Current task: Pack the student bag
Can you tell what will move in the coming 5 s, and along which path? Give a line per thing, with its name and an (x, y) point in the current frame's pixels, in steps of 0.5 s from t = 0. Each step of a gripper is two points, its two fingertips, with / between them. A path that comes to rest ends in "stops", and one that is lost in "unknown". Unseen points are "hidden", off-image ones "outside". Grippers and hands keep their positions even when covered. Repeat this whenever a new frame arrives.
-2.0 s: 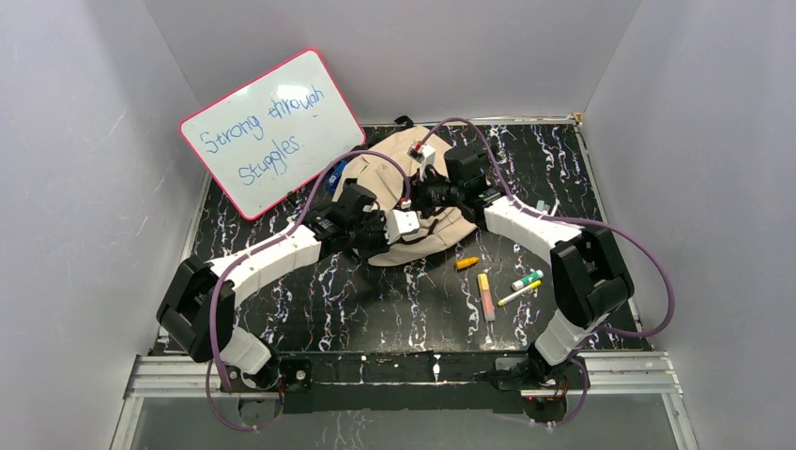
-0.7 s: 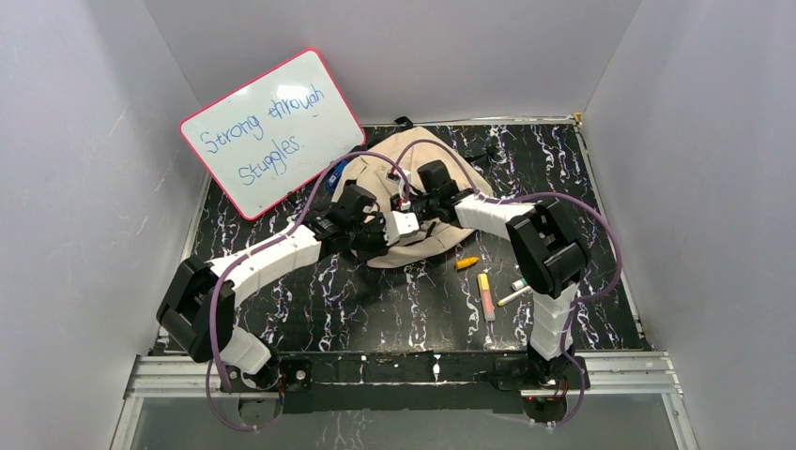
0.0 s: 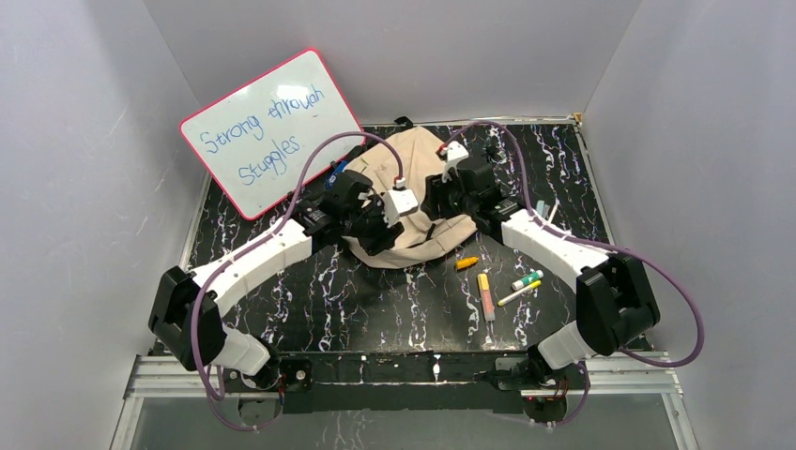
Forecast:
robot's left gripper: (388, 231)/(395, 246) (403, 212)/(420, 225) (421, 228)/(441, 238) (424, 225)/(439, 233) (424, 228)/(437, 234) (426, 233)/(434, 237) (430, 234)/(433, 235) (422, 232)/(424, 233) (406, 230)/(408, 231) (381, 226)/(383, 227) (350, 219)/(353, 220)
robot's right gripper: (423, 206)/(439, 201) (453, 210)/(471, 211) (455, 210)/(471, 213) (453, 212)/(467, 215) (452, 212)/(466, 215) (452, 212)/(465, 215) (450, 215)/(463, 218) (450, 223)/(462, 227) (449, 218)/(461, 222) stops

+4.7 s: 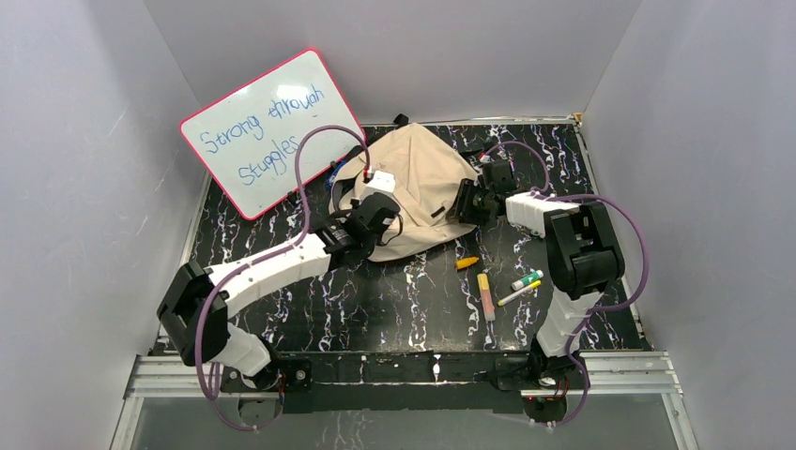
beige backpack: (408, 193) (408, 191) (409, 189) (410, 188) (411, 188) (411, 189) (411, 191) (410, 194) (411, 196) (423, 205) (424, 205)
robot's left gripper: (366, 223)/(369, 223) (338, 212)/(341, 212) (348, 210)/(351, 210) (350, 207)/(352, 208) (351, 208)/(353, 208) (345, 200)/(348, 200) (334, 180)/(337, 180) (333, 177)/(335, 178) (343, 189)/(345, 189) (371, 211)/(373, 211) (371, 209)/(373, 209)
robot's right gripper: (449, 216)/(461, 219) (448, 215)/(461, 219) (420, 207)/(435, 198) (380, 242)/(387, 216) (368, 228)/(371, 216) (380, 229)/(380, 229) (395, 238)/(395, 238) (401, 241)/(403, 230) (385, 239)/(390, 220) (388, 234)/(398, 209) (386, 241)/(394, 220)

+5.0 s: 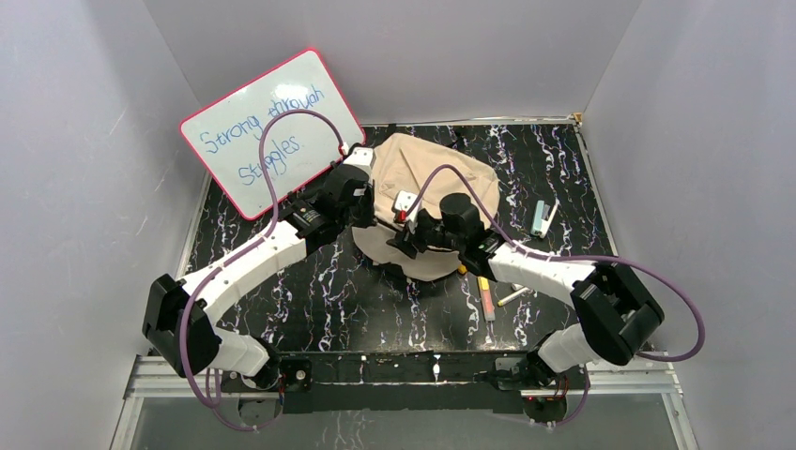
beige backpack: (424, 205) (424, 206) (424, 207) (423, 212) (421, 218) (420, 220) stops
short orange marker: (468, 266) (468, 266) (469, 267) (472, 269) (474, 271) (475, 271) (475, 271) hidden (483, 272) stops
robot's left gripper: (371, 209)/(373, 209) (361, 202)/(363, 202) (353, 189)/(355, 189) (359, 198)/(361, 198) (331, 174)/(334, 174) (323, 197)/(342, 196) (319, 204)/(338, 200) (325, 211)/(344, 206) (351, 225)/(368, 225) (345, 231)/(364, 236) (347, 236)/(363, 238)
robot's right gripper: (386, 240)/(393, 221) (387, 233)/(387, 233) (389, 238)/(389, 238) (391, 245)/(391, 245) (388, 260)/(388, 254) (378, 250)/(385, 225) (363, 245)/(369, 233) (372, 289)/(375, 280) stops

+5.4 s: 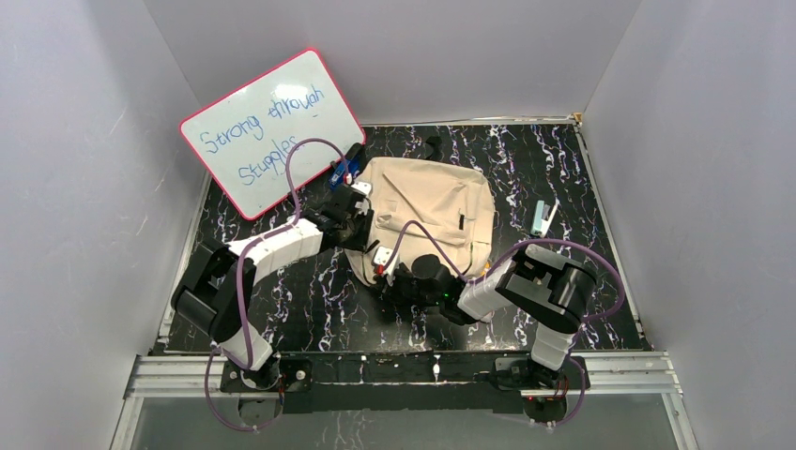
robot's left gripper: (351, 240)/(364, 243) (351, 239)/(354, 240) (350, 238)/(355, 239) (368, 229)/(376, 233) (368, 244)/(378, 252) (367, 250)/(376, 259) (370, 257)/(373, 260) (365, 244)/(366, 246) (363, 233)/(365, 235) (363, 217)/(364, 218) (352, 190)/(370, 203)

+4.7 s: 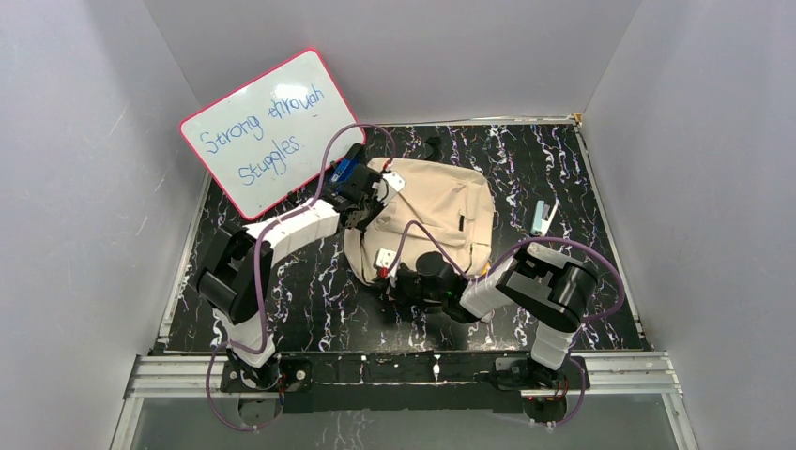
beige backpack: (418, 226) (410, 229) (403, 231) (398, 232) (399, 232) (399, 232) (402, 232) (396, 227) stops
robot's left gripper: (360, 213)/(363, 217) (327, 178)/(356, 190) (273, 210)/(306, 202) (290, 240)/(318, 221) (318, 276)/(342, 254) (331, 283)/(354, 261) (338, 276)/(354, 265) (320, 232)/(326, 229) (299, 226)/(324, 216) (312, 257)/(334, 247) (326, 255)/(330, 253)
robot's right gripper: (370, 284)/(370, 283) (355, 280)/(356, 279) (321, 262)/(325, 251) (380, 214)/(405, 195) (434, 176)/(464, 168) (423, 179)/(444, 167) (431, 179)/(434, 178) (446, 192)/(446, 192) (452, 207)/(475, 205) (406, 227)/(424, 207) (407, 243)/(407, 216)

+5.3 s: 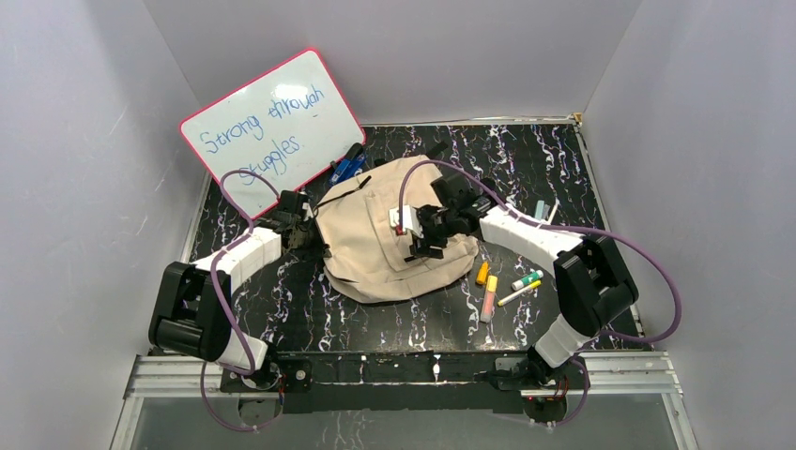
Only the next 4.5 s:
robot's left gripper: (327, 255)/(329, 254) (327, 255)/(329, 254) (327, 254)/(330, 253) (321, 243)/(324, 241) (332, 234)/(350, 229) (367, 274)/(377, 273) (369, 278)/(378, 276) stops
robot's right gripper: (414, 256)/(411, 233) (413, 267)/(409, 249) (412, 261)/(411, 255) (408, 255)/(408, 255) (404, 249)/(404, 249) (405, 253)/(405, 253) (403, 256)/(403, 252) (401, 254)/(401, 254) (398, 244)/(398, 244) (394, 231)/(394, 231)

